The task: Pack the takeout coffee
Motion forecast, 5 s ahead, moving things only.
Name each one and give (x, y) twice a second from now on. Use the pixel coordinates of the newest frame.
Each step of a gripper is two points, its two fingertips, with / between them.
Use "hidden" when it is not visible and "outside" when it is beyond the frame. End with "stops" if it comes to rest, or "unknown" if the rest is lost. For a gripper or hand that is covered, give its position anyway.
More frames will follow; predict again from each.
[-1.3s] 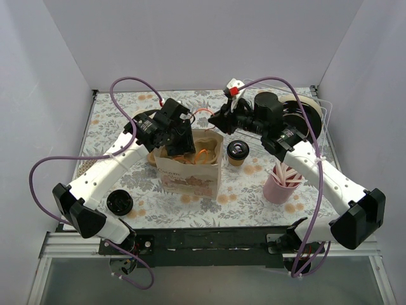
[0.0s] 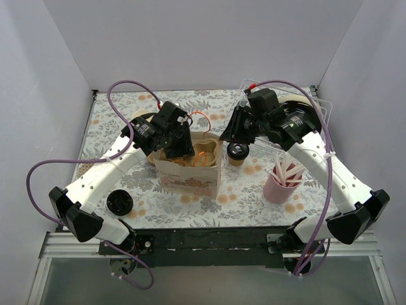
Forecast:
brown pulp cup carrier: (190, 154) (189, 155) (188, 155) (187, 157) hidden hidden hidden (184, 175) hidden hidden hidden
robot's left gripper: (183, 155)/(192, 153) (183, 154)/(193, 152) (180, 154)/(189, 152) (179, 155)/(189, 154) (182, 159)/(191, 158) (181, 163)/(192, 161) (180, 165)/(196, 161) (181, 149)/(197, 142) (154, 147)/(169, 138) (140, 161)/(158, 152) (152, 157)/(164, 152)
robot's right gripper: (220, 138)/(226, 139) (224, 143)/(224, 143) (224, 141)/(224, 141) (220, 141)/(220, 141) (217, 140)/(217, 140) (215, 139)/(215, 139) (215, 140)/(215, 140) (216, 141)/(216, 141) (212, 130)/(219, 128) (204, 134)/(212, 132) (182, 148)/(190, 141)

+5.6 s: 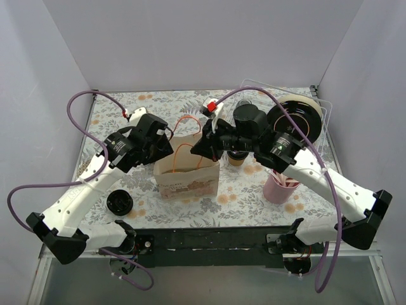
paper bag with orange handles: (188, 167) (195, 177) (197, 178) (198, 176) (198, 173) (195, 172) (190, 179) (191, 180) stops
brown pulp cup carrier: (188, 176) hidden hidden hidden (200, 179) (198, 179) (192, 181) (193, 184) stops
robot's left gripper: (156, 154)/(168, 149) (162, 152)/(172, 148) (163, 164)/(175, 159) (168, 160)/(169, 160) (176, 154)/(177, 153) (169, 154)/(170, 154) (166, 151)/(166, 151) (166, 149)/(167, 149) (167, 155)/(168, 154) (162, 160)/(177, 156) (164, 163)/(170, 162)
robot's right gripper: (190, 149)/(190, 149) (192, 148)/(192, 148) (193, 148)/(193, 148) (195, 155)/(195, 155) (199, 181)/(197, 171) (200, 129)/(209, 116) (214, 131)/(228, 123) (214, 131)/(227, 124) (226, 132)/(241, 128) (231, 140)/(248, 137) (230, 145)/(247, 141)

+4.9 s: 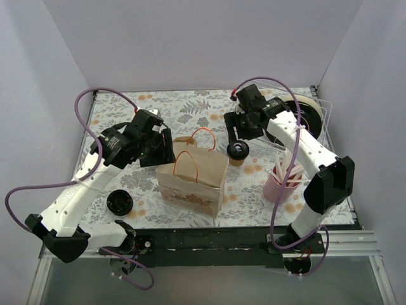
paper bag with orange handles: (193, 180) (196, 176) (200, 173) (197, 173) (196, 173) (196, 171) (201, 167) (205, 164) stops
brown pulp cup carrier: (195, 187) (197, 184) (199, 182) (197, 181) (196, 181) (197, 180) (200, 175) (203, 173) (203, 169) stops
brown coffee cup with black lid: (237, 153) (237, 153) (237, 153) (237, 153) (237, 153) (238, 148) (242, 119) (235, 124) (225, 143) (223, 146) (220, 153)
robot's left gripper: (159, 162)/(174, 160) (171, 161)/(172, 161) (171, 159)/(172, 159) (165, 163)/(166, 163) (164, 163)/(165, 163) (165, 162)/(166, 162) (171, 154)/(172, 154) (175, 153)/(176, 153) (177, 149)/(178, 149) (182, 150)/(182, 150) (181, 150)/(182, 150)
robot's right gripper: (230, 143)/(247, 139) (231, 147)/(249, 143) (231, 150)/(248, 145) (231, 152)/(247, 147) (229, 150)/(246, 144) (231, 149)/(246, 144) (240, 118)/(257, 109) (244, 129)/(257, 111) (235, 147)/(242, 127) (227, 156)/(235, 135) (221, 155)/(229, 135)

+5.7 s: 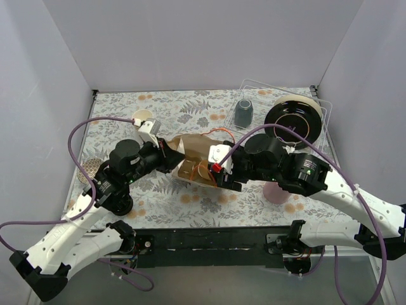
paper bag with orange handles: (204, 161) (208, 161) (216, 170) (214, 165) (214, 162) (214, 159) (213, 161) (214, 165) (216, 167) (218, 167) (218, 171)
brown pulp cup carrier: (202, 169) (205, 168) (214, 172) (214, 168) (213, 167) (213, 165) (213, 166) (214, 166) hidden hidden hidden
robot's left gripper: (184, 154)/(185, 154) (187, 154)/(187, 155) (192, 168)/(193, 168) (190, 160)/(190, 160) (189, 162)/(189, 162) (186, 161)/(187, 161) (185, 162)/(186, 163) (187, 163)/(188, 163) (189, 165)/(190, 166) (191, 168)/(192, 169) (193, 171)/(193, 171)
robot's right gripper: (218, 179)/(221, 157) (214, 169)/(217, 147) (228, 177)/(229, 155) (231, 177)/(231, 156) (223, 167)/(224, 147) (219, 158)/(226, 138) (218, 160)/(227, 142) (232, 174)/(235, 154) (227, 176)/(228, 157) (225, 174)/(224, 156) (230, 175)/(230, 155)

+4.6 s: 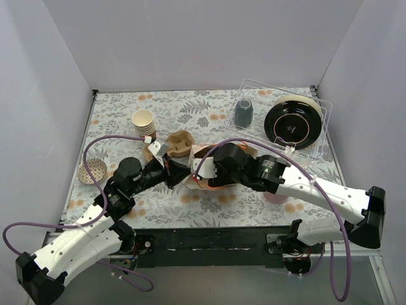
paper bag with orange handles: (218, 167) (217, 173) (217, 176) (216, 177) (215, 177) (214, 179) (213, 179) stops
robot's left gripper: (192, 169)/(193, 169) (192, 172)/(192, 172) (193, 175)/(193, 176) (191, 179)/(191, 179) (189, 183)/(190, 183) (189, 184)/(189, 185) (188, 185)/(188, 185) (188, 186)/(189, 186) (190, 188)/(190, 188) stops
robot's right gripper: (223, 170)/(223, 151) (232, 180)/(232, 160) (230, 180)/(228, 161) (232, 182)/(229, 164) (231, 177)/(229, 159) (229, 177)/(226, 159) (227, 176)/(225, 159) (225, 181)/(222, 163) (225, 183)/(221, 165) (220, 176)/(219, 158) (220, 181)/(217, 163)

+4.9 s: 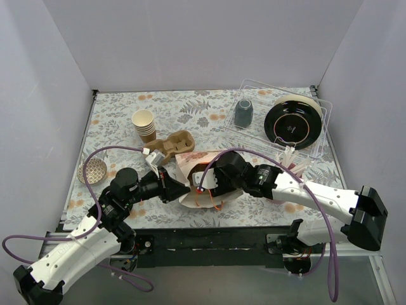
paper bag with orange handles: (209, 179) (214, 179) (219, 179) (224, 179) (221, 172) (218, 165) (215, 158) (214, 157) (214, 157) (216, 160) (221, 165)
robot's left gripper: (190, 188)/(190, 189) (192, 185)/(192, 185) (198, 186)/(198, 187) (206, 159)/(207, 159) (200, 165)/(201, 166) (198, 152)/(199, 152) (197, 158)/(197, 158) (199, 161)/(199, 161) (197, 164)/(197, 164) (197, 166)/(198, 166) (195, 163)/(203, 168)
robot's right gripper: (220, 179)/(217, 162) (218, 179)/(213, 161) (225, 186)/(221, 167) (224, 184)/(223, 164) (225, 178)/(226, 159) (225, 169)/(227, 149) (229, 171)/(229, 152) (223, 166)/(221, 147) (221, 164)/(220, 146) (222, 164)/(221, 146) (226, 166)/(226, 147)

